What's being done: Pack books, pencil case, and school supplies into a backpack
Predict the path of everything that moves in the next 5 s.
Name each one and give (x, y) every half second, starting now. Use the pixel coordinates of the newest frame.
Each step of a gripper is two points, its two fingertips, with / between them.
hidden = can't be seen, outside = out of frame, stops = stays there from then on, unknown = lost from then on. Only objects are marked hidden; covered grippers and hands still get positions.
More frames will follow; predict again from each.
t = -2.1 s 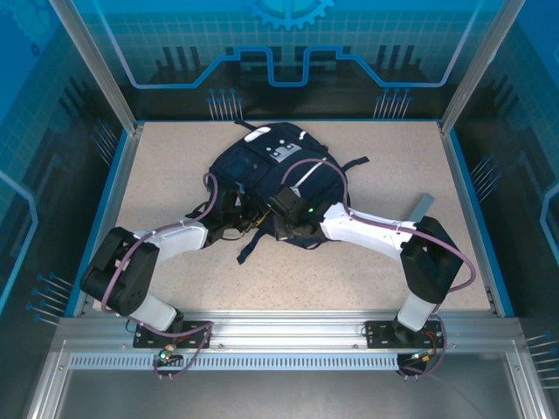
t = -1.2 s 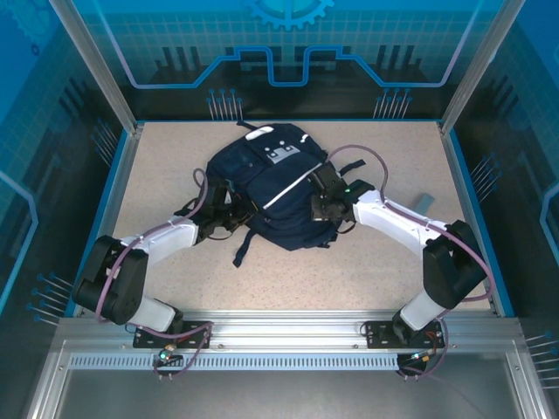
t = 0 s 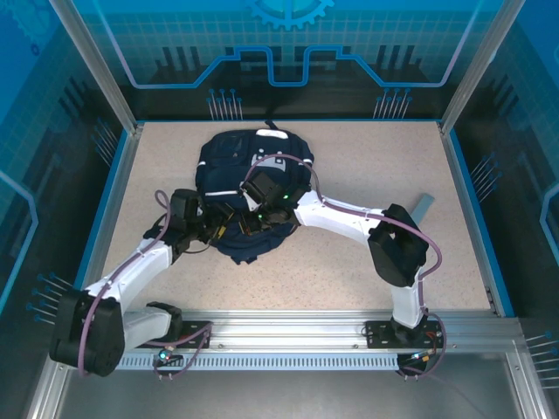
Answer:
navy blue backpack: (253, 194) (253, 192) (252, 194) (248, 195) (246, 196) (247, 198) (247, 200) (247, 200) (245, 200) (238, 199) (238, 199)
left gripper: (226, 223)/(221, 231) (232, 220)/(227, 227) (229, 222)/(224, 228) (228, 223)/(224, 230) (227, 224)/(223, 231) (225, 226)/(218, 237) (227, 226)/(213, 244) (228, 229)/(218, 243) (223, 233)/(219, 240) (206, 231)/(201, 238) (206, 231)/(201, 238)
right gripper: (243, 228)/(247, 233) (256, 232)/(260, 235) (286, 218)/(291, 220) (294, 204)/(299, 205) (292, 200)/(298, 201) (295, 181)/(303, 193) (289, 188)/(299, 198) (284, 196)/(292, 202) (278, 200)/(284, 207) (263, 217)/(269, 221) (267, 220)/(272, 225)

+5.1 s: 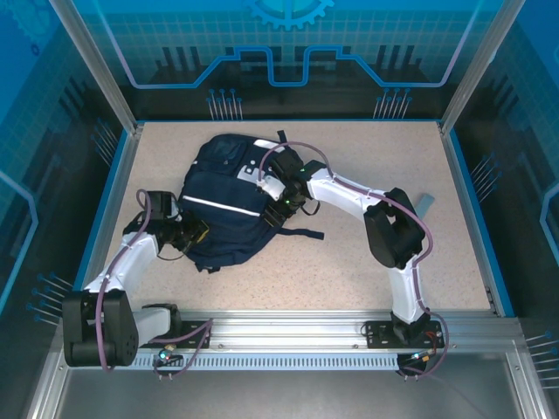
left gripper: (206, 231)/(201, 238) (206, 230)/(201, 237) (207, 230)/(202, 237) (207, 229)/(199, 238) (207, 229)/(197, 239) (207, 229)/(197, 239) (208, 228)/(199, 239) (212, 228)/(202, 239) (215, 227)/(205, 239) (227, 225)/(217, 238) (251, 221)/(241, 236)
right gripper: (267, 221)/(273, 225) (275, 219)/(280, 223) (283, 202)/(287, 206) (267, 199)/(279, 208) (250, 204)/(267, 211) (245, 212)/(262, 216) (247, 220)/(263, 222) (250, 223)/(267, 224) (252, 226)/(270, 226) (260, 220)/(279, 222) (276, 200)/(294, 209)

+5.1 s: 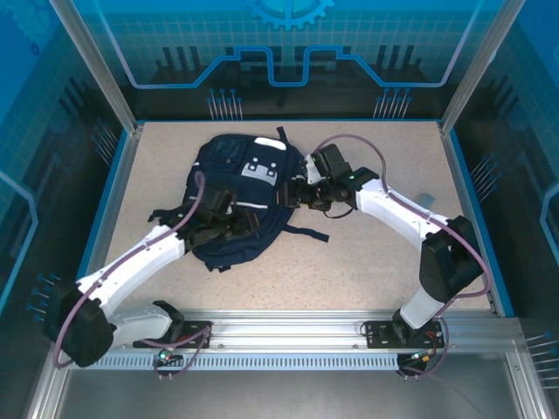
navy blue backpack: (243, 198) (243, 198) (243, 198) (241, 198) (240, 198) (240, 198) (251, 200) (266, 203) (267, 201) stops
left gripper: (256, 220)/(246, 236) (269, 226)/(261, 229) (265, 233)/(260, 229) (254, 229)/(250, 229) (249, 227)/(246, 230) (248, 227)/(245, 230) (227, 221)/(224, 227) (264, 229)/(261, 233) (275, 229)/(273, 233) (272, 229)/(269, 233) (250, 225)/(247, 230)
right gripper: (279, 196)/(297, 207) (280, 197)/(301, 208) (286, 199)/(306, 209) (277, 201)/(298, 211) (267, 205)/(283, 213) (257, 209)/(265, 215) (280, 205)/(288, 210) (294, 189)/(316, 205) (284, 207)/(301, 222) (286, 213)/(294, 220) (291, 210)/(296, 216)

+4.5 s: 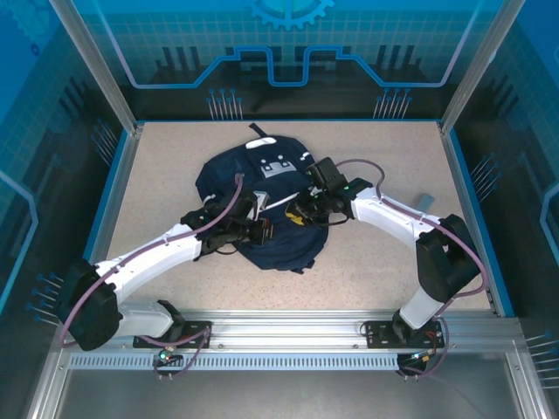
navy blue backpack: (267, 201) (269, 199) (277, 196) stops
light blue pencil case: (418, 213) (418, 213) (418, 213) (418, 213) (418, 213) (418, 213) (418, 213) (416, 214) (397, 208) (373, 199) (369, 203)
left gripper: (272, 229)/(269, 233) (250, 225)/(247, 230) (247, 212)/(245, 216) (248, 200)/(244, 211) (251, 194)/(245, 209) (252, 192)/(245, 208) (252, 193)/(245, 208) (252, 194)/(245, 210) (262, 199)/(252, 213) (279, 207)/(265, 216) (293, 218)/(276, 215)
right gripper: (286, 213)/(294, 220) (291, 210)/(296, 216) (292, 206)/(297, 211) (290, 199)/(306, 211) (333, 194)/(355, 206) (383, 198)/(412, 212) (403, 200)/(432, 217) (409, 203)/(430, 215) (393, 198)/(407, 208) (368, 190)/(379, 201) (364, 195)/(376, 206)

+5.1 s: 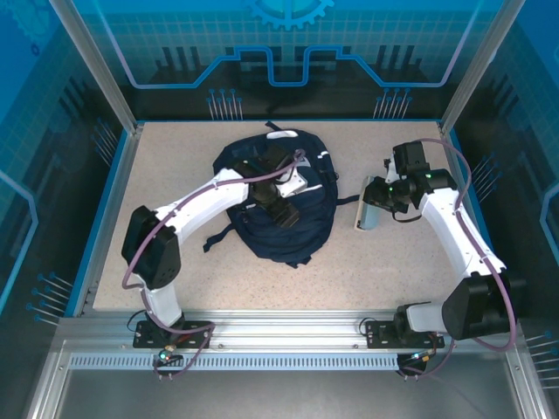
light blue pencil case: (369, 203) (368, 203) (363, 205) (341, 210) (319, 205) (300, 196) (287, 189) (287, 191) (285, 191) (279, 187) hidden
left gripper: (294, 220)/(279, 215) (291, 212)/(280, 204) (285, 208)/(280, 199) (284, 201)/(281, 195) (285, 196)/(282, 191) (285, 192)/(282, 187) (284, 188)/(280, 184) (282, 189)/(279, 184) (280, 189)/(276, 185) (278, 185)/(273, 185) (279, 179)/(268, 192)
right gripper: (364, 195)/(376, 206) (364, 195)/(376, 206) (360, 197)/(372, 208) (342, 200)/(355, 213) (322, 196)/(335, 209) (303, 187)/(315, 200) (293, 181)/(301, 194) (295, 183)/(301, 198) (293, 187)/(295, 202) (292, 184)/(294, 197) (322, 199)/(338, 212)

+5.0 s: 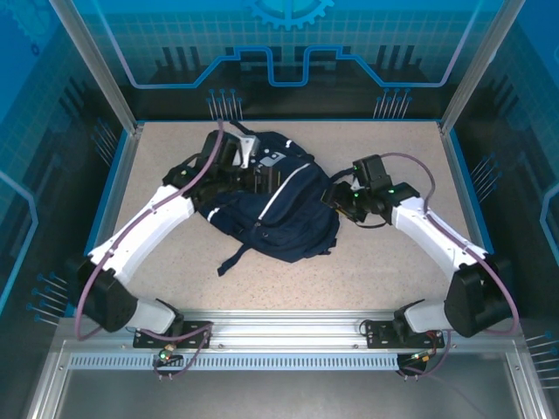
left gripper: (279, 179)/(268, 192) (261, 220)/(255, 234) (263, 224)/(257, 236) (267, 229)/(259, 239) (266, 231)/(261, 239) (263, 231)/(260, 237) (262, 231)/(260, 236) (265, 234)/(263, 238) (281, 241)/(279, 246) (274, 229)/(268, 240) (262, 212)/(252, 227)
right gripper: (322, 199)/(338, 212) (316, 184)/(340, 201) (298, 192)/(320, 206) (293, 196)/(313, 208) (294, 197)/(313, 209) (295, 198)/(312, 209) (295, 200)/(311, 209) (296, 204)/(306, 210) (297, 206)/(304, 210) (298, 202)/(312, 209) (279, 219)/(295, 227)

